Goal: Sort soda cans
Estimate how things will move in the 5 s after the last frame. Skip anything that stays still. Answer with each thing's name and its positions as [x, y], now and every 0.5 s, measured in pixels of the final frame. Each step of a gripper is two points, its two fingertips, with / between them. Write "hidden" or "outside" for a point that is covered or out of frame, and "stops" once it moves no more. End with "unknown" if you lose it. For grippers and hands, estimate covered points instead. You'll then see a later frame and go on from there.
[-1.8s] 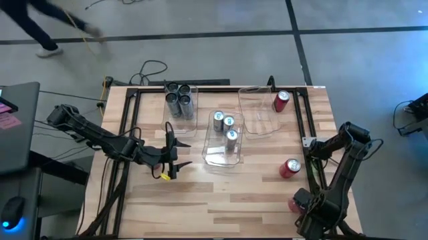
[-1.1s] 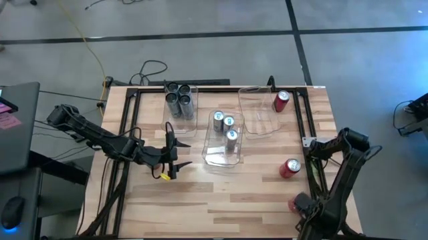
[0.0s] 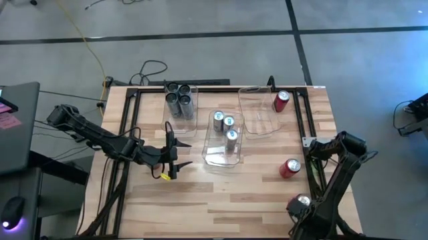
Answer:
robot's left gripper: [192, 146]/[193, 161] [192, 147]/[193, 161] [192, 148]/[192, 163] [191, 148]/[191, 163] [191, 148]/[191, 163] [192, 148]/[192, 163] [192, 151]/[192, 166] [192, 153]/[191, 168] [192, 154]/[191, 169] [191, 153]/[191, 167] [196, 157]/[196, 171]
robot's right gripper: [306, 227]/[315, 218] [279, 221]/[287, 211] [256, 185]/[262, 175] [251, 180]/[258, 169] [248, 181]/[256, 169] [249, 183]/[257, 171] [255, 188]/[262, 175] [261, 196]/[268, 182] [255, 202]/[264, 190] [254, 189]/[262, 177] [247, 184]/[256, 173]

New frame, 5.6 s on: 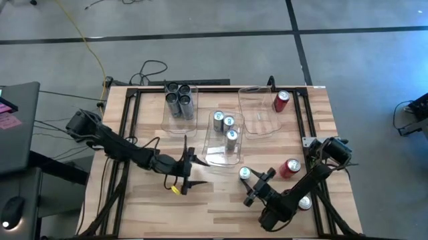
slim silver can: [245, 175] [235, 180] [232, 181] [227, 180] [223, 181] [223, 181] [221, 178] [227, 187] [231, 183] [230, 179] [230, 178]
robot's left gripper: [210, 166]/[208, 182] [225, 176]/[220, 191] [229, 169]/[224, 188] [229, 172]/[223, 191] [229, 171]/[225, 188] [229, 173]/[225, 186] [225, 166]/[222, 179] [227, 152]/[226, 165] [220, 165]/[215, 177] [229, 167]/[222, 184] [232, 168]/[225, 186]
robot's right gripper: [241, 179]/[247, 170] [230, 183]/[236, 174] [227, 184]/[233, 175] [222, 184]/[228, 174] [219, 185]/[224, 175] [218, 186]/[224, 175] [219, 190]/[225, 179] [223, 195]/[229, 184] [226, 185]/[234, 175] stops

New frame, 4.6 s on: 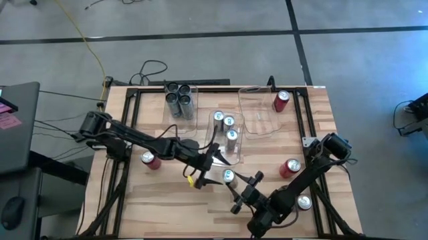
slim silver can: [230, 179] [230, 178] [229, 178] [228, 178] [228, 178] [226, 174] [221, 147] [220, 136] stops
robot's left gripper: [230, 167]/[222, 185] [232, 168]/[225, 186] [233, 168]/[225, 185] [232, 170]/[227, 182] [231, 170]/[227, 182] [230, 167]/[226, 179] [222, 133]/[221, 145] [223, 127]/[223, 138] [224, 127]/[225, 137] [221, 126]/[223, 141] [214, 122]/[214, 139]
robot's right gripper: [226, 183]/[233, 173] [226, 182]/[233, 172] [225, 182]/[232, 172] [224, 182]/[232, 172] [222, 183]/[231, 171] [224, 194]/[234, 177] [243, 195]/[253, 179] [244, 193]/[254, 177] [244, 193]/[254, 177] [244, 193]/[254, 178] [253, 175]/[265, 162]

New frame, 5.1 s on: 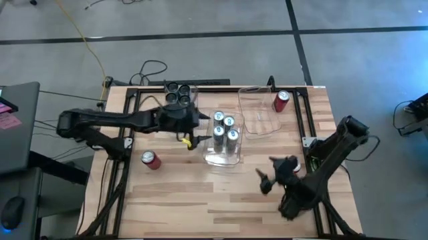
red soda can: [280, 101] [280, 101] [280, 101] [280, 101] [280, 101] [280, 101] [281, 98] [273, 91] [258, 92] [249, 100] [247, 101]
robot's left gripper: [211, 120]/[213, 137] [206, 114]/[209, 132] [206, 115]/[208, 132] [201, 102]/[204, 118] stops
robot's right gripper: [255, 169]/[269, 157] [271, 112]/[288, 107] [271, 94]/[286, 89] [272, 98]/[286, 93] [277, 96]/[291, 92] [275, 101]/[288, 97] [277, 99]/[288, 96] [278, 86]/[290, 83] [254, 94]/[264, 88] [248, 101]/[257, 94] [246, 105]/[256, 96]

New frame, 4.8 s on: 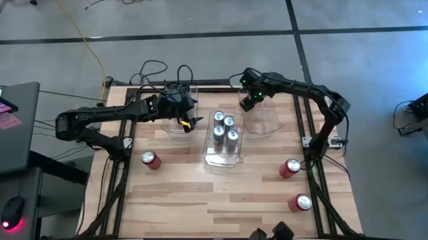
robot's right gripper: [247, 104]/[257, 96] [245, 104]/[256, 94] [248, 95]/[260, 86] [263, 107]/[275, 97] [276, 137]/[289, 128] [284, 163]/[298, 154] [290, 172]/[304, 163] [286, 175]/[300, 166] [287, 171]/[303, 162] [283, 170]/[298, 162] [280, 169]/[295, 161]

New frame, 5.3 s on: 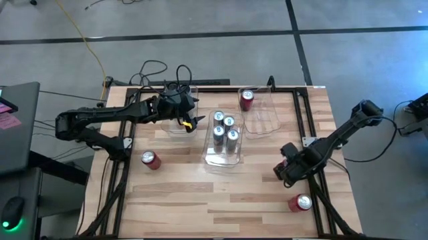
red soda can: [286, 167] [286, 166] [271, 157] [260, 111] [265, 91] [260, 94] [258, 102] [261, 109] [265, 117] [263, 120] [264, 121]
robot's right gripper: [279, 169]/[291, 162] [279, 167]/[290, 161] [267, 157]/[277, 149] [259, 113]/[269, 104] [265, 89]/[277, 83] [256, 94]/[267, 88] [255, 96]/[265, 90] [252, 93]/[263, 87] [252, 91]/[263, 85] [259, 102]/[271, 95] [258, 118]/[269, 110]

